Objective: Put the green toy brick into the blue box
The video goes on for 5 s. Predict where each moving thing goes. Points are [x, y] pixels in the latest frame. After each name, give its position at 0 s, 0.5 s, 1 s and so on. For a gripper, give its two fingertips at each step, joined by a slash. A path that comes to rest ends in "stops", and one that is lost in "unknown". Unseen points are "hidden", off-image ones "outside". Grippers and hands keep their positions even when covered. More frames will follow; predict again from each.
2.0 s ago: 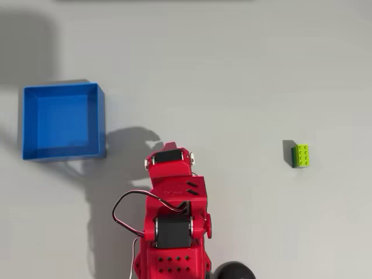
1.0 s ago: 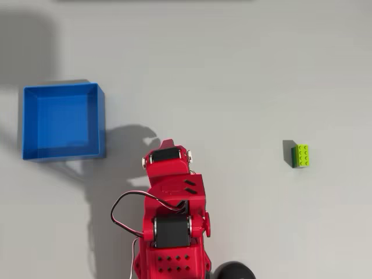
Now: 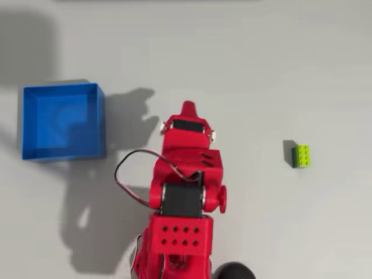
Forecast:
red robot gripper: [188, 101]/[186, 126] [244, 104]/[233, 127] [288, 126]/[272, 146] [304, 141]/[286, 158] [309, 148]/[290, 164] [310, 151]/[292, 165] [308, 151]/[294, 163] [305, 148]/[293, 158] [290, 140]/[279, 151] [227, 122]/[221, 135] [163, 104]/[164, 119]

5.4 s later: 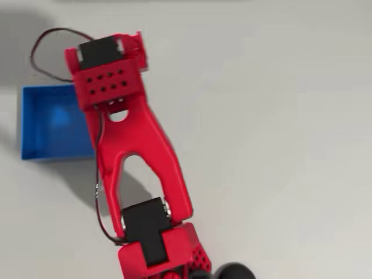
red robot gripper: [112, 90]/[117, 106] [65, 108]/[74, 121] [54, 115]/[64, 127] [54, 116]/[65, 130] [52, 113]/[67, 133] [51, 110]/[66, 130] [88, 92]/[99, 116] [136, 82]/[141, 106] [159, 91]/[161, 114] [164, 111]/[166, 129] [170, 130]/[171, 145]

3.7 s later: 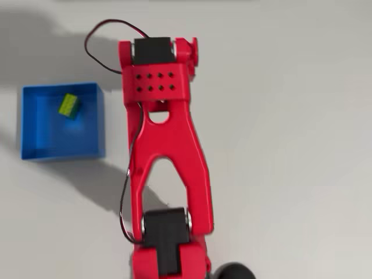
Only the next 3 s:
red robot gripper: [156, 80]/[158, 105] [161, 99]/[163, 120] [167, 119]/[168, 135] [171, 134]/[171, 147] [171, 134]/[171, 146] stops

